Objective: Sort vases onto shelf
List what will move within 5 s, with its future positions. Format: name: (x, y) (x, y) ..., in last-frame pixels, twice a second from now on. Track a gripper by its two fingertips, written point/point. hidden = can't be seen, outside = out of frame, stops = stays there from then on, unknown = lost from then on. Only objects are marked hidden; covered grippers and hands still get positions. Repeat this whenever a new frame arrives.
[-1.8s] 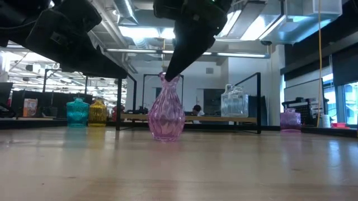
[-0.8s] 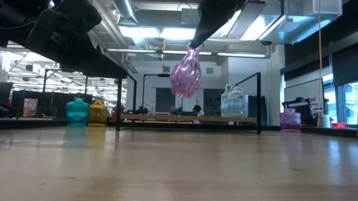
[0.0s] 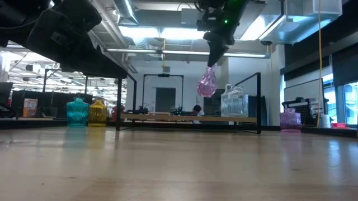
pink teardrop vase: (208, 82) (207, 84) (209, 89) (210, 97) (211, 102) stops
robot's left gripper: (126, 75)/(124, 74) (128, 76)/(126, 74) (132, 79)/(131, 78) stops
robot's right gripper: (209, 66)/(209, 66) (211, 69)/(211, 69) (208, 76)/(208, 76) (209, 86)/(209, 86) (210, 90)/(210, 90) (210, 91)/(210, 91) (210, 93)/(211, 91) (212, 83)/(214, 82) (224, 62)/(227, 62) (253, 59)/(256, 59) (276, 78)/(280, 77)

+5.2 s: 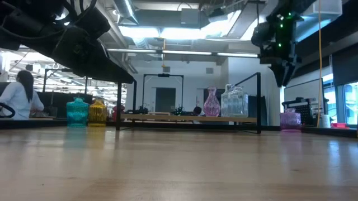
short pink ribbed vase: (290, 121) (290, 121) (290, 121) (290, 121) (290, 120) (280, 100) (269, 80) (254, 66) (234, 64) (221, 75) (217, 94)
robot's right gripper: (280, 87)/(284, 87) (281, 99)/(285, 99) (284, 109)/(288, 108) (285, 112)/(289, 111) (288, 112)/(288, 111) (286, 101)/(287, 101) (274, 75)/(274, 75) (258, 52)/(259, 52) (238, 48)/(238, 48) (223, 65)/(223, 65) (218, 84)/(218, 84)

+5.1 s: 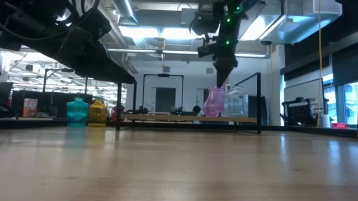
robot's left gripper: (134, 81)/(133, 80) (134, 81)/(133, 80) (134, 81)/(133, 80) (134, 81)/(133, 80) (134, 81)/(133, 80) (134, 81)/(133, 80) (135, 78)/(135, 76) (131, 76)/(129, 73) (127, 74)/(125, 70) stops
robot's right gripper: (218, 87)/(218, 87) (214, 94)/(214, 93) (216, 94)/(216, 94) (215, 94)/(215, 94) (215, 88)/(215, 86) (222, 49)/(221, 50) (295, 17)/(289, 23) outside outside outside outside

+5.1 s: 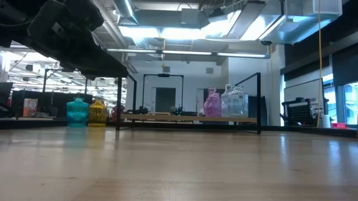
tall pink bottle vase: hidden hidden hidden (336, 81) (261, 63) (236, 69) (224, 81) (221, 89) (221, 91) (219, 93) (218, 95)
robot's right gripper: outside outside outside outside (269, 30)/(269, 30) (232, 34)/(232, 35) (224, 61)/(224, 61) (222, 70)/(222, 71) (222, 72)/(222, 72) (223, 77)/(223, 77) (219, 79)/(219, 79)

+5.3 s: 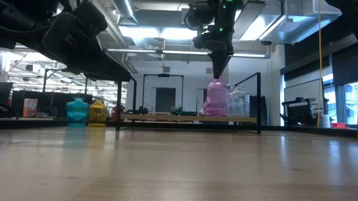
robot's left gripper: (130, 78)/(129, 76) (131, 78)/(129, 76) (131, 77)/(130, 75) (133, 77)/(132, 75) (132, 74)/(128, 71) (92, 57)/(92, 57) (83, 71)/(86, 75) (85, 84)/(90, 86) (80, 95)/(85, 96) (81, 99)/(85, 100) (81, 101)/(84, 102)
robot's right gripper: (216, 79)/(217, 79) (220, 63)/(222, 64) (219, 39)/(219, 41) (238, 36)/(233, 39) (251, 50)/(242, 56) (251, 57)/(243, 62) (248, 57)/(241, 62) (246, 58)/(238, 62) (226, 62)/(223, 63) stops

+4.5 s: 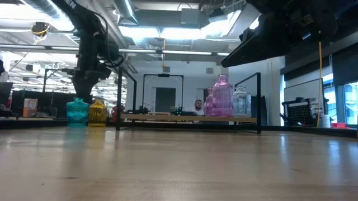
teal glass vase: (78, 113) (78, 113) (79, 113) (79, 106) (81, 95) (103, 74) (126, 56) (149, 61) (166, 78) (183, 94) (190, 102)
robot's left gripper: (81, 99)/(85, 100) (81, 101)/(84, 102) (81, 102)/(83, 102) (79, 101)/(79, 101) (83, 83)/(83, 83) (104, 60)/(104, 60) (123, 43)/(124, 43) (148, 45)/(148, 45) (172, 62)/(172, 62) (182, 82)/(182, 82) (187, 90)/(188, 90)
robot's right gripper: (228, 63)/(223, 65) (227, 63)/(223, 65) (227, 63)/(223, 65) (227, 63)/(223, 65) (227, 63)/(223, 65) (227, 63)/(223, 65) (227, 62)/(223, 64) (228, 63)/(223, 66) (233, 68)/(228, 71) stops

